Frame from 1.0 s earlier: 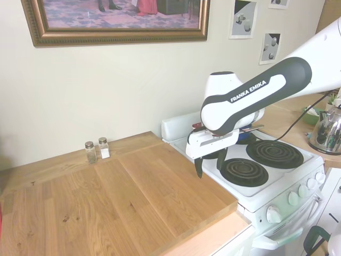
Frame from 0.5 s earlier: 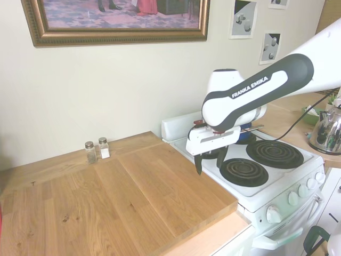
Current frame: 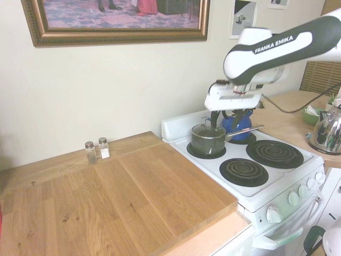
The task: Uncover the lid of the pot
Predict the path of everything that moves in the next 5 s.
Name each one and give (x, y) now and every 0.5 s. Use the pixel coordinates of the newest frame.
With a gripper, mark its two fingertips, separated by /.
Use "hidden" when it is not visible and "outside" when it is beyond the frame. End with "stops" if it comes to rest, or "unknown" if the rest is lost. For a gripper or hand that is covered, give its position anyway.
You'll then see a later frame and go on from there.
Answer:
glass pot lid: (208, 130) (208, 130) (208, 130) (208, 130) (208, 130) (205, 131) (188, 136) (175, 146) (163, 161) (154, 173) (156, 173)
robot gripper: (214, 131)/(233, 130) (209, 121)/(224, 118) (202, 125)/(214, 123) (206, 125)/(214, 123) (209, 125)/(212, 124) (206, 125)/(209, 124) (187, 127)/(190, 126) (173, 137)/(177, 136) (163, 152)/(166, 150) (156, 164)/(159, 161) (158, 163)/(162, 154)

